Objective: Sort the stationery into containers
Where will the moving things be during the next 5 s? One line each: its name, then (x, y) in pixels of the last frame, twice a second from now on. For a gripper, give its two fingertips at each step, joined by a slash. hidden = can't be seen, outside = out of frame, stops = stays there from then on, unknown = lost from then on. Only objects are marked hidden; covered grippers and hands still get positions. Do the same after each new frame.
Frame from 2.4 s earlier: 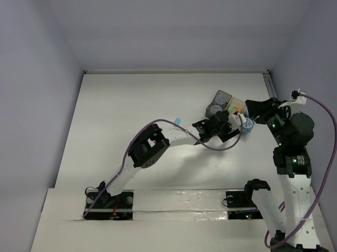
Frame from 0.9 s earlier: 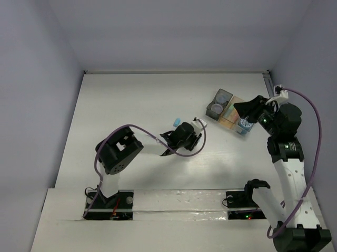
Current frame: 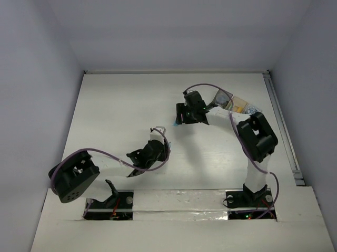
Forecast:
blue highlighter body: (168, 150) (164, 150) (164, 150) (166, 150) (167, 150) (168, 150) (168, 150) (169, 150) (171, 148) (173, 144) (176, 140)
blue highlighter cap: (177, 122) hidden hidden hidden hidden (184, 122) (184, 122) (185, 122) (187, 125) (186, 122) (185, 120)
robot's left gripper: (166, 149)/(169, 150) (162, 149)/(166, 150) (163, 149)/(167, 150) (165, 150)/(168, 150) (166, 150)/(170, 150) (167, 150)/(170, 150) (167, 150)/(170, 150) (167, 150)/(171, 150) (171, 147)/(175, 148) (177, 135)/(179, 135) (178, 133)/(180, 134)
robot's right gripper: (176, 122)/(186, 121) (174, 123)/(177, 122) (182, 130)/(193, 123) (182, 141)/(192, 139) (180, 130)/(193, 130) (177, 122)/(190, 121) (182, 121)/(189, 121) (184, 119)/(188, 119) (187, 122)/(190, 122) (183, 112)/(185, 111) (182, 111)/(183, 110)

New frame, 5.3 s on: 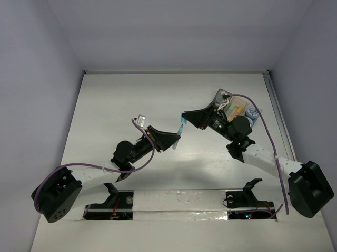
blue highlighter body: (177, 138) (178, 138) (178, 139) (177, 139) (178, 139) (182, 141) (183, 143) (184, 143) (177, 141) (173, 152) (182, 149)
blue highlighter cap: (184, 118) (184, 120) (183, 121) (183, 122) (183, 124) (183, 125) (186, 130) (187, 129) (185, 132) (182, 147) (188, 143)
robot's left gripper: (178, 134)/(180, 135) (179, 135)/(180, 136) (180, 136)/(181, 137) (178, 135)/(179, 136) (179, 135)/(180, 136) (183, 136)/(184, 137) (184, 137)/(184, 139) (186, 137)/(186, 139) (185, 137)/(186, 139) (174, 110)/(175, 111) (171, 109)/(171, 110)
robot's right gripper: (183, 113)/(183, 112) (182, 115)/(183, 114) (183, 117)/(183, 116) (183, 118)/(183, 117) (180, 121)/(180, 120) (181, 122)/(181, 122) (186, 127)/(185, 126) (186, 128)/(186, 126) (181, 130)/(182, 128) (180, 153)/(181, 151) (184, 146)/(186, 145)

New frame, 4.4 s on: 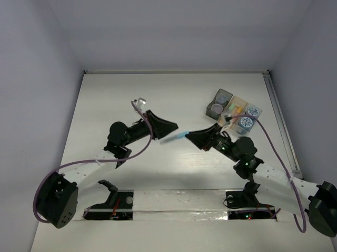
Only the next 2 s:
blue highlighter body: (171, 139) (180, 156) (205, 125) (229, 112) (230, 112)
blue highlighter cap: (183, 135) (186, 150) (211, 119) (233, 107) (234, 109)
robot's left gripper: (177, 124)/(178, 125) (171, 106)/(172, 107) (162, 126)/(166, 130) (150, 135)/(161, 142) (150, 136)/(162, 143)
robot's right gripper: (184, 137)/(185, 135) (183, 154)/(184, 153) (223, 107)/(226, 108) (242, 101)/(245, 103) (230, 100)/(244, 104)

